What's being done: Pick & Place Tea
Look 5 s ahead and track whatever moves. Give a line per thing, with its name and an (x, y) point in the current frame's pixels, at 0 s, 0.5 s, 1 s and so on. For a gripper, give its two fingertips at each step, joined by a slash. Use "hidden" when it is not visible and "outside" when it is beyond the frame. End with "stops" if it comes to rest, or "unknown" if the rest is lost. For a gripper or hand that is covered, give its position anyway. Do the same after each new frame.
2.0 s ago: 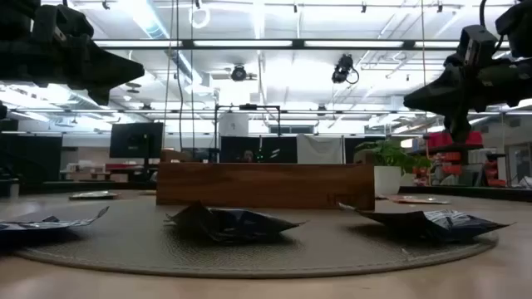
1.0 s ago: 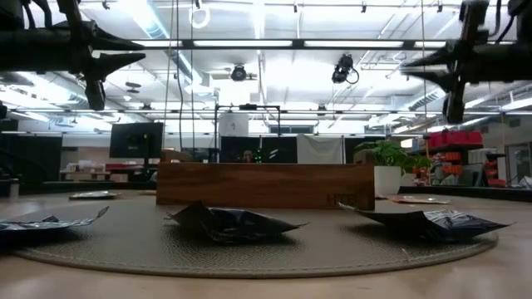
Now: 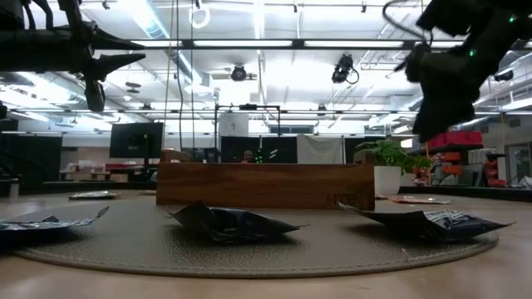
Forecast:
yellow mango tea packet: (418, 199) (418, 199) (415, 199) (409, 198) (377, 156) (334, 84) (326, 70) (325, 70) (324, 68) (322, 65) (320, 62)
robot's left gripper: (147, 57)/(146, 51) (147, 58)/(146, 51) (147, 58)/(146, 51) (147, 58)/(146, 51) (147, 52)/(145, 45) (170, 35)/(169, 19) (230, 54)/(235, 30) (296, 49)/(302, 26) (299, 68)/(308, 45) (299, 68)/(306, 51) (304, 55)/(304, 55)
robot's right gripper: (413, 137)/(420, 144) (421, 178)/(427, 178) (423, 206)/(429, 204) (422, 207)/(423, 207) (393, 166)/(393, 166) (332, 80)/(332, 80) (329, 76)/(329, 76) (329, 76)/(329, 76) (335, 74)/(335, 75) (326, 68)/(326, 68) (326, 66)/(326, 67)

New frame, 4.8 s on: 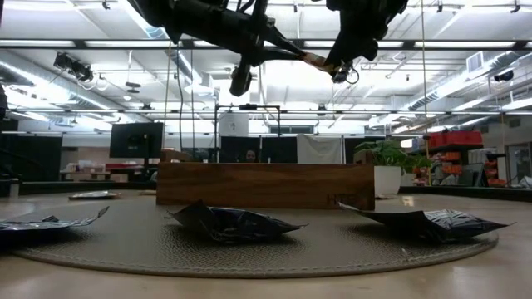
yellow mango tea packet: (321, 64) (320, 52) (314, 14) hidden hidden hidden hidden (326, 53) (322, 107) (326, 137) (328, 149)
robot's left gripper: (303, 58)/(304, 56) (304, 48)/(304, 48) (290, 7)/(290, 7) outside outside outside (266, 0)/outside (235, 21)/(236, 5) (222, 25)/(223, 10) stops
robot's right gripper: (325, 67)/(326, 68) (327, 57)/(327, 60) outside/(334, 11) outside outside outside (332, 11)/(332, 12) (329, 47)/(329, 47) (332, 103)/(332, 103) (335, 131)/(335, 131) (337, 143)/(337, 143)

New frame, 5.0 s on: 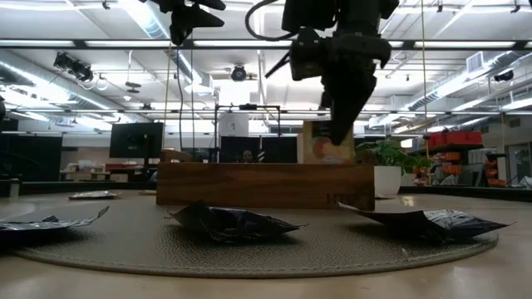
yellow mango tea packet: (328, 149) (326, 152) (323, 155) (324, 169) stops
robot's right gripper: (337, 143)/(337, 143) (332, 150)/(332, 150) (332, 150)/(331, 150) (332, 150)/(328, 153) (377, 99)/(364, 115) (509, 25)/(470, 69) outside outside outside outside (513, 185)/(512, 185)

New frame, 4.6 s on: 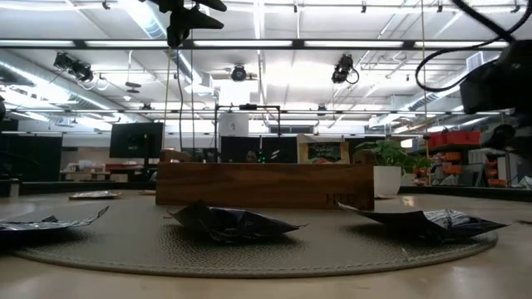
yellow mango tea packet: (529, 222) (518, 220) (506, 217) (500, 216) (500, 216) (499, 215) (498, 214) (482, 192) (407, 91) (349, 28) (325, 27)
robot's left gripper: (222, 27)/(225, 11) (222, 27)/(225, 11) (250, 25)/(253, 5) (272, 30)/(275, 8) (272, 27)/(274, 3) (272, 27)/(274, 4) (271, 29)/(274, 5) (272, 28)/(275, 5) (272, 29)/(276, 5) (281, 18)/outside (287, 43)/(294, 21)
robot's right gripper: outside (509, 174)/(509, 174) (458, 109)/(458, 109) (487, 116)/(483, 119) (529, 192)/(510, 197) (501, 209)/(490, 210) (494, 221)/(492, 221) (486, 185)/(486, 185) (422, 81)/(422, 81) (350, 34)/(350, 34) (331, 36)/(331, 36)

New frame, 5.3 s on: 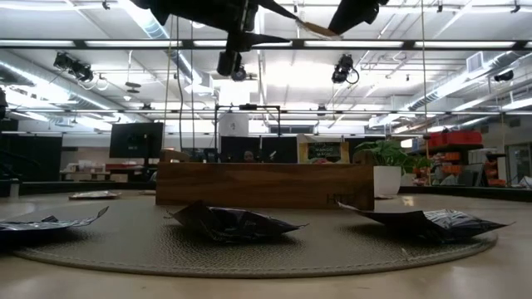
yellow mango tea packet: (318, 29) (314, 30) (310, 31) (306, 32) (310, 27) (313, 12) (314, 14) (319, 19) (323, 46) (325, 107) (325, 147)
robot's left gripper: (289, 41)/(295, 19) (292, 37)/(295, 27) (293, 32)/(294, 32) (296, 26)/(296, 26) (299, 20)/(299, 19) (302, 9)/(302, 9) (301, 12)/(301, 12) (268, 30)/(271, 13) outside outside outside
robot's right gripper: (327, 37)/(327, 37) (316, 39)/(316, 39) (324, 11)/(324, 17) outside/(322, 6) outside/(316, 13) outside/(317, 17) (314, 7)/(314, 9) (323, 9)/(323, 10) (324, 29)/(324, 29) (335, 102)/(335, 102) (326, 139)/(326, 139)

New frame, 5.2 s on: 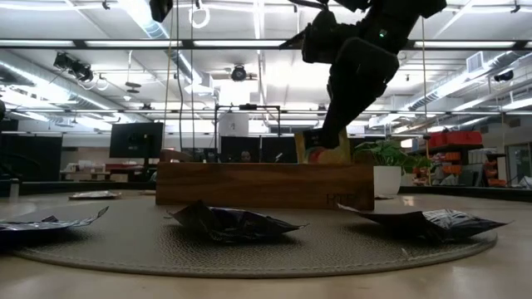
yellow mango tea packet: (323, 159) (324, 171) stops
yellow tea packet: (95, 195) (95, 195) (95, 195) (95, 195) (95, 195) (94, 195) (118, 162) (149, 122) (178, 85) (203, 63) (228, 41)
robot's left gripper: outside outside (162, 54)/(163, 45) (120, 131)/(122, 122) (105, 183)/(108, 183) (103, 200)/(102, 202) (104, 200)/(104, 200) (115, 165)/(115, 165) (191, 58)/(191, 57) (211, 39)/(211, 39) (221, 28)/(221, 28)
robot's right gripper: (323, 140)/(323, 140) (323, 143)/(323, 143) (321, 74)/(322, 82) (329, 60)/(331, 66) (339, 67)/(341, 72) (341, 68)/(344, 74) (341, 67)/(344, 74) (337, 64)/(340, 71) (310, 27)/(313, 39) (281, 0)/(284, 10) (246, 18)/(257, 22)

